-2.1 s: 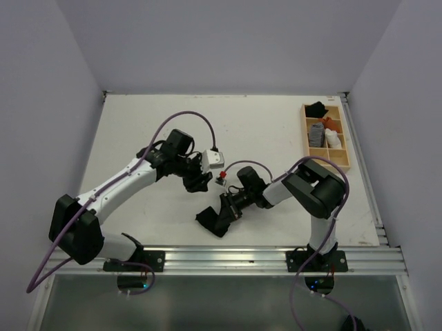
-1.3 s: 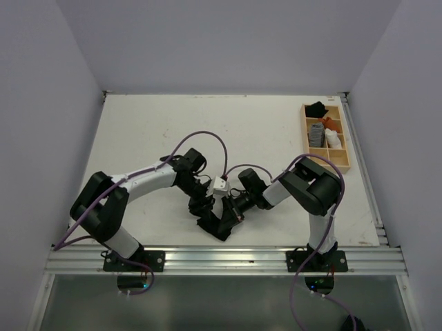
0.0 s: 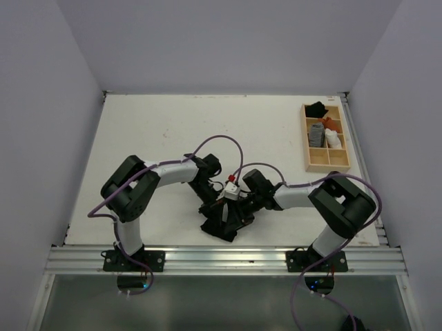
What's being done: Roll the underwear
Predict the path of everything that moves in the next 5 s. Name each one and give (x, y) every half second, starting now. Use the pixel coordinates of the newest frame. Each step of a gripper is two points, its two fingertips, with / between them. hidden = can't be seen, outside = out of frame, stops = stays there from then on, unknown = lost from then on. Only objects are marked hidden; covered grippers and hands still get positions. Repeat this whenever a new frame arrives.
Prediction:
robot's right gripper: (225, 231)/(229, 231) (229, 230)/(237, 227) (231, 227)/(241, 223) (230, 227)/(240, 222) (230, 230)/(241, 223) (225, 232)/(235, 226) (224, 234)/(233, 229) (227, 236)/(231, 233) (230, 235)/(230, 235) (229, 234)/(230, 233) (226, 227)/(227, 227)

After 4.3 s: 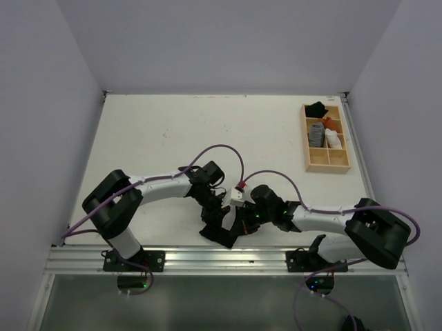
black underwear: (218, 235) (218, 231) (213, 226) (209, 224) (210, 227) (209, 225) (207, 224) (205, 223) (204, 222) stops
robot's left gripper: (220, 226)/(220, 228) (221, 220)/(222, 225) (220, 217)/(222, 223) (207, 192)/(211, 197) (202, 175)/(206, 177) (207, 185)/(207, 185) (211, 208)/(211, 208) (205, 215)/(205, 215) (205, 211)/(205, 211) (205, 208)/(205, 208) (205, 207)/(205, 207)
robot's right gripper: (230, 235)/(230, 235) (229, 231)/(229, 231) (224, 225)/(224, 225) (221, 228)/(221, 228) (221, 228)/(221, 228) (221, 228)/(221, 228) (219, 227)/(219, 227) (215, 224)/(215, 224) (211, 224)/(217, 224) (206, 225)/(215, 225) (209, 226)/(209, 226)

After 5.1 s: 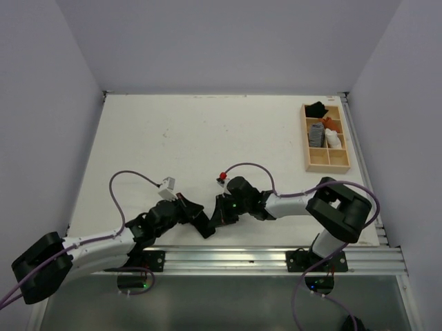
black underwear: (201, 222) (237, 176) (291, 149) (321, 148) stops
robot's left gripper: (202, 205)/(202, 205) (214, 168)/(215, 168) (229, 175)/(230, 176) (229, 180)/(230, 181) (231, 183)/(233, 184) (234, 178)/(236, 179) (233, 178)/(236, 179) (233, 178)/(235, 178) (233, 178)/(235, 178) (233, 178)/(235, 178) (237, 174)/(239, 175)
robot's right gripper: (210, 226)/(210, 226) (233, 204)/(233, 204) (304, 147)/(305, 147) (323, 154)/(323, 154) (319, 153)/(320, 154) (319, 155)/(323, 158) (319, 154)/(326, 158) (319, 153)/(326, 157) (323, 153)/(325, 154) stops

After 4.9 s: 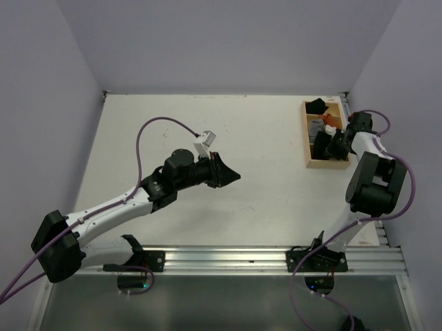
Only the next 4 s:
robot's left gripper: (237, 174)/(239, 175) (237, 174)/(240, 174) (237, 173)/(240, 174) (236, 173)/(239, 174) (234, 174)/(237, 174) (234, 174)/(237, 175) (234, 174)/(237, 175) (240, 151)/(247, 153) (221, 117)/(242, 121)
robot's right gripper: (324, 155)/(326, 157) (323, 154)/(326, 156) (323, 154)/(326, 156) (322, 156)/(325, 159) (326, 159)/(326, 159) (327, 142)/(327, 142) (326, 145)/(326, 145) (327, 142)/(328, 143) (268, 132)/(289, 141)

